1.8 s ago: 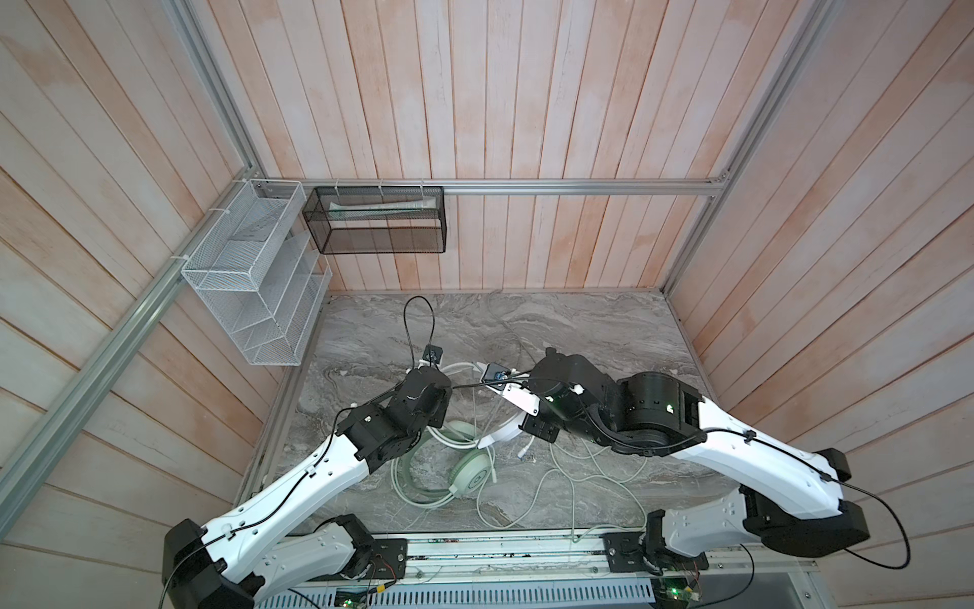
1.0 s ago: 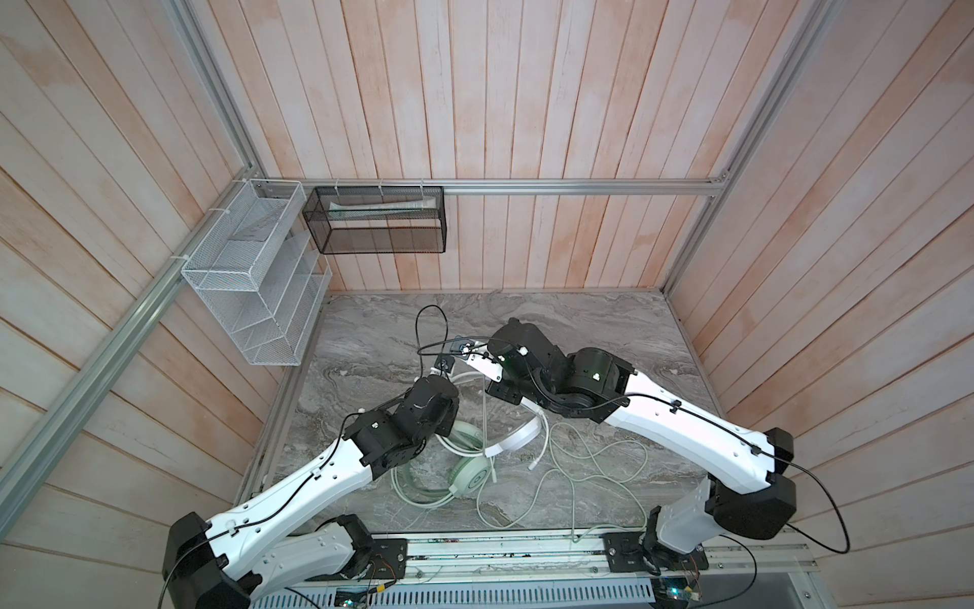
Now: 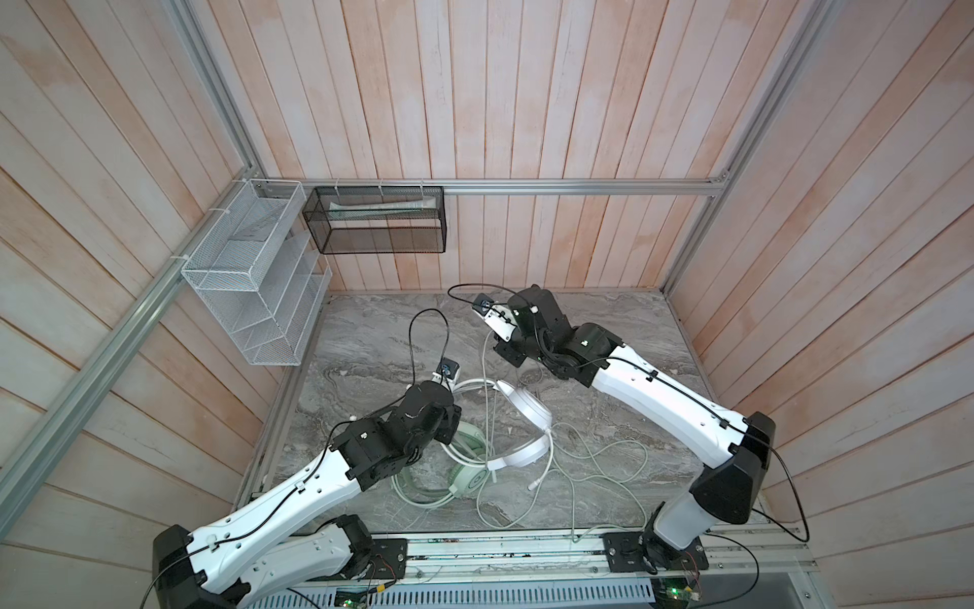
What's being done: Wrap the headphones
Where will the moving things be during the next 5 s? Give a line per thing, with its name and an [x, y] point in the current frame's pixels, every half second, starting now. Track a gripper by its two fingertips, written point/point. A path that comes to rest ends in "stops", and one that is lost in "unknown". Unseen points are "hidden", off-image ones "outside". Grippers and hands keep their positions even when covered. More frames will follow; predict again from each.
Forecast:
white wired headphones: [499, 426] [499, 413] [499, 398] [501, 381] [501, 369] [494, 352] [492, 347] [483, 333] [467, 299] [472, 322] [478, 353]
left gripper: [447, 414]/[455, 420] [440, 399]/[449, 405] [438, 385]/[447, 391] [437, 370]/[446, 377] [436, 360]/[445, 366] [429, 347]/[438, 353] [428, 343]/[437, 349] [421, 331]/[430, 337] [413, 300]/[422, 306] [426, 316]/[435, 322] [436, 341]/[443, 347]
right gripper: [490, 333]/[495, 336] [505, 340]/[510, 343] [518, 366]/[527, 351] [505, 380]/[518, 360] [480, 366]/[497, 352] [483, 357]/[492, 351] [516, 342]/[521, 339] [515, 354]/[520, 351] [484, 388]/[490, 385] [485, 409]/[490, 406] [492, 415]/[497, 412]

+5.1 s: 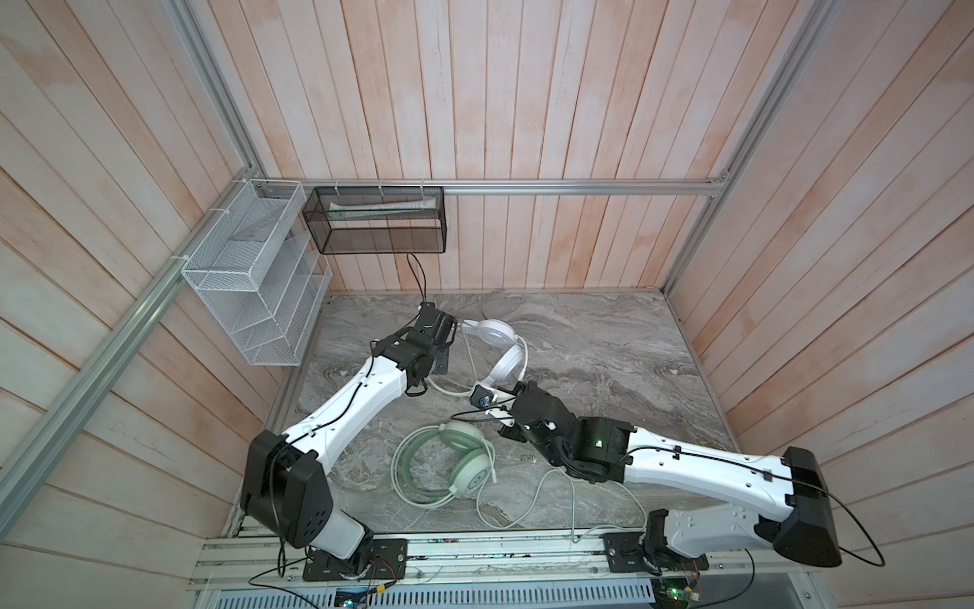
white wired headphones: [478, 356] [475, 373] [475, 362] [511, 283] [533, 292] [535, 291] [535, 287] [529, 282] [485, 270] [463, 267] [461, 297]
left gripper: [435, 344]/[443, 350] [434, 361]/[441, 367] [429, 352]/[437, 358] [441, 286]/[452, 292] [463, 289]/[473, 295] [462, 288]/[472, 294] [460, 285]/[471, 291] [457, 280]/[468, 287] [427, 268]/[437, 274] [413, 264]/[422, 270] [415, 294]/[424, 300]
right gripper: [493, 414]/[498, 411] [501, 362]/[507, 358] [522, 370]/[530, 362] [533, 391]/[562, 376] [521, 379]/[548, 362] [504, 369]/[528, 357] [502, 362]/[515, 356] [507, 363]/[513, 360] [499, 410]/[505, 407] [496, 441]/[501, 438] [493, 446]/[498, 443]

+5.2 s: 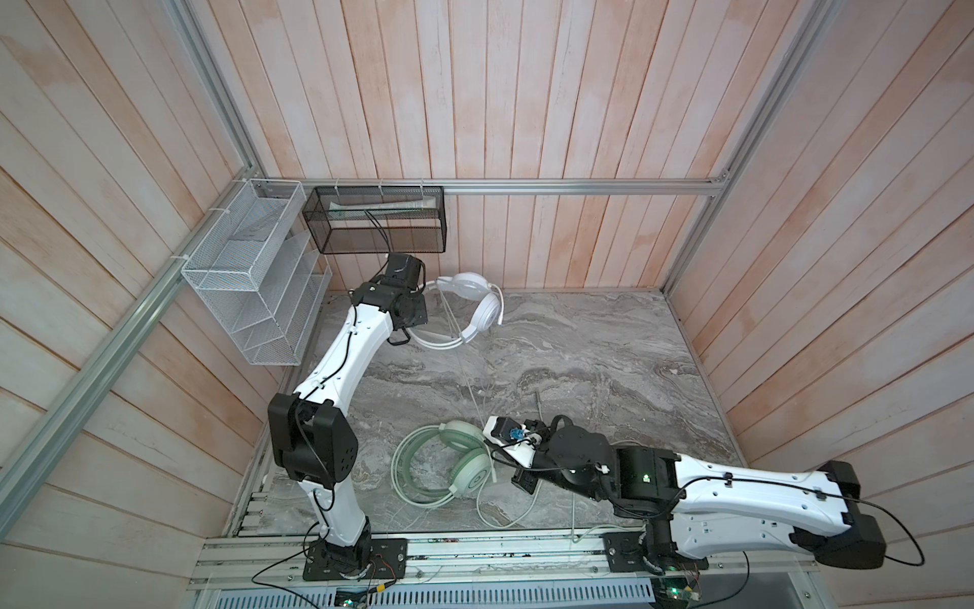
white wired headphones: [460, 309] [476, 353] [490, 384] [497, 398] [499, 399] [500, 400] [506, 403] [507, 393] [518, 351] [529, 319] [537, 306]
left gripper: [416, 306]/[425, 312] [438, 343]/[446, 349] [450, 374]/[457, 380] [452, 389]/[460, 395] [452, 391]/[460, 397] [453, 392]/[460, 398] [453, 394]/[461, 400] [445, 384]/[453, 390] [442, 342]/[451, 349] [442, 309]/[452, 316] [446, 292]/[457, 300]
right gripper: [492, 448]/[496, 445] [530, 428]/[534, 425] [523, 371]/[528, 368] [511, 335]/[516, 332] [507, 320]/[511, 317] [502, 321]/[506, 318] [507, 321]/[513, 317] [518, 317]/[530, 308] [518, 342]/[536, 324] [517, 358]/[538, 336] [517, 359]/[536, 340]

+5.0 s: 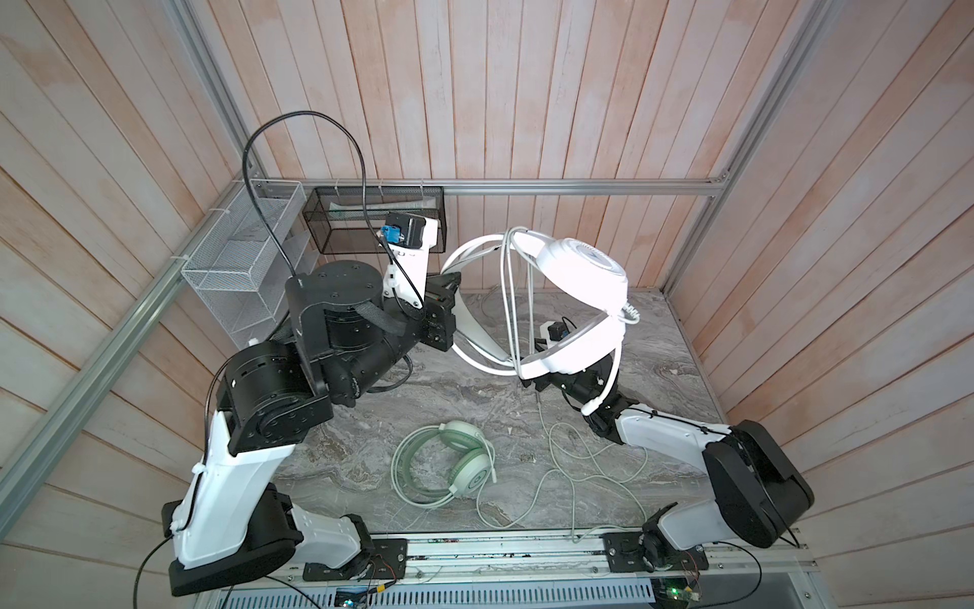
white wired headphones: [537, 306] [540, 306] [498, 259] [466, 247] [450, 279] [443, 285] [478, 334] [497, 371] [496, 392] [496, 375] [499, 297]
left gripper: [446, 292]/[457, 300] [446, 292]/[457, 300] [416, 265]/[426, 273] [409, 254]/[419, 260] [402, 284]/[410, 290] [396, 290]/[405, 297] [435, 329]/[442, 335] [461, 365]/[468, 371] [459, 385]/[467, 391] [447, 368]/[455, 374] [419, 297]/[430, 305]
right gripper: [517, 359]/[536, 340] [496, 336]/[514, 327] [495, 364]/[502, 361] [496, 411]/[502, 408] [496, 435]/[501, 432] [493, 453]/[498, 450] [501, 443]/[505, 440] [522, 417]/[527, 414] [529, 391]/[534, 388] [528, 388]/[541, 377] [543, 392]/[575, 363]

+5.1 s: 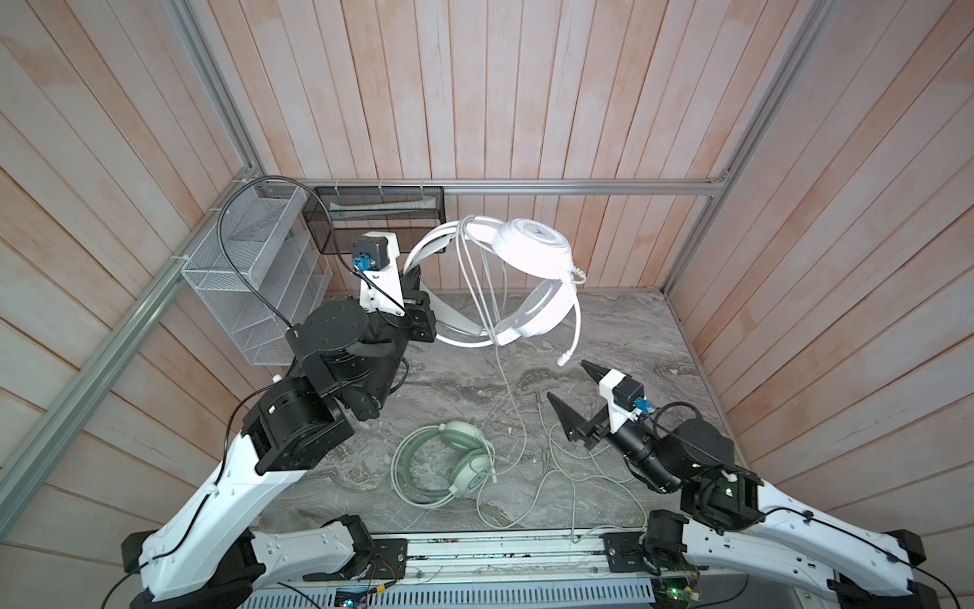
white wired headphones: [499, 282] [516, 273] [530, 268] [521, 298] [508, 340] [495, 371] [480, 357] [456, 339] [467, 376] [481, 419] [494, 456]
left gripper: [414, 283]/[425, 291] [428, 275]/[439, 282] [441, 271]/[452, 279] [448, 297]/[458, 304] [454, 331]/[462, 338] [454, 359]/[462, 365] [432, 353]/[440, 359] [406, 342]/[413, 348] [419, 367]/[426, 374] [436, 396]/[443, 403] [451, 420]/[457, 427]
right gripper: [546, 393]/[581, 361] [520, 416]/[546, 387] [530, 425]/[549, 397] [528, 437]/[541, 416] [534, 445]/[542, 434] [543, 451]/[548, 446] [558, 451]/[563, 446] [556, 464]/[560, 459] [558, 445]/[562, 440] [555, 424]/[559, 420] [550, 404]/[555, 400]

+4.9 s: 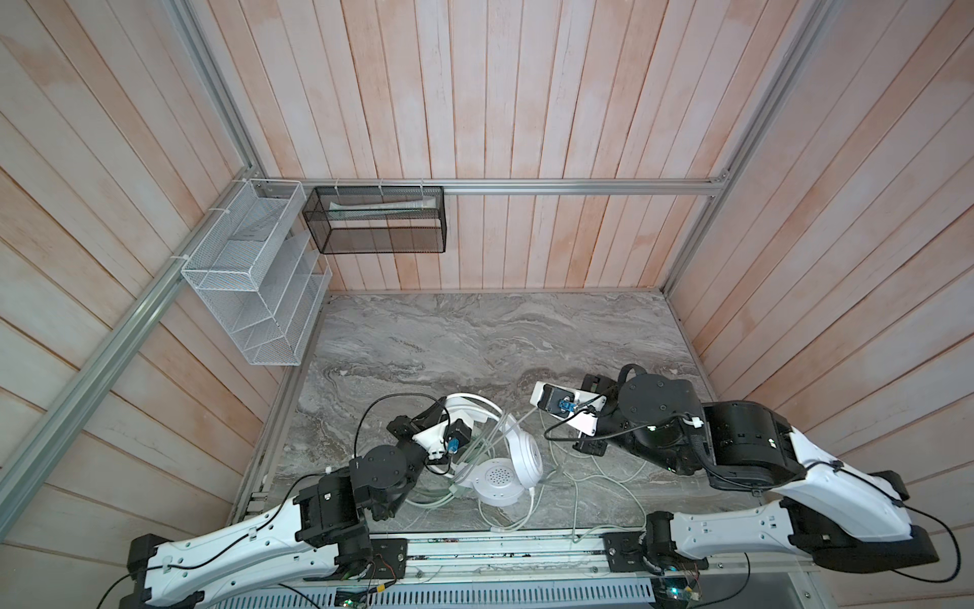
white wired headphones: [493, 454] [496, 467] [503, 467] [511, 455] [514, 419] [514, 406] [522, 389] [531, 372] [535, 368] [535, 381] [534, 394]
left gripper: [450, 419]/[457, 426] [452, 425]/[458, 432] [453, 422]/[460, 430] [451, 408]/[457, 416] [435, 368]/[443, 374] [436, 355]/[445, 361] [442, 346]/[450, 353] [447, 337]/[455, 345] [457, 338]/[465, 346] [475, 353]/[482, 361] [492, 368]/[500, 376]
right gripper: [552, 408]/[557, 403] [542, 389]/[546, 385] [530, 379]/[535, 373] [522, 374]/[528, 364] [527, 381]/[535, 371] [529, 403]/[536, 394] [510, 410]/[517, 402] [492, 417]/[498, 411] [492, 426]/[498, 420] [521, 437]/[526, 432] [549, 448]/[554, 443]

